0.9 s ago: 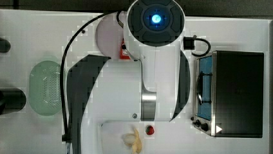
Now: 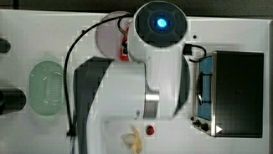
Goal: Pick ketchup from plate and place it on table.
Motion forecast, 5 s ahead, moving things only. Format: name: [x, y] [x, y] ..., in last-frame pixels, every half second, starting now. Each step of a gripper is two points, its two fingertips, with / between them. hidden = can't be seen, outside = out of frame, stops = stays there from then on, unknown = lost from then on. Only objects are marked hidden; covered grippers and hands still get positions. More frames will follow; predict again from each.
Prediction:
red ketchup bottle: [127, 44] hidden hidden hidden [128, 46] hidden [126, 50] hidden hidden hidden hidden
gripper: [152, 73]/[132, 54] [142, 67]/[124, 57] [141, 55]/[123, 52] [140, 46]/[122, 45] [138, 43]/[122, 43] [133, 41]/[122, 41] [134, 45]/[122, 45] [138, 36]/[124, 34] [159, 45]/[142, 42] [160, 76]/[146, 73] [152, 90]/[140, 87]

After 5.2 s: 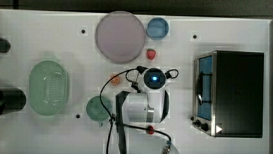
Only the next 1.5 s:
gripper: [153, 92]/[140, 88] [156, 85]/[138, 80] [159, 63]/[140, 51] [159, 50]/[138, 32]

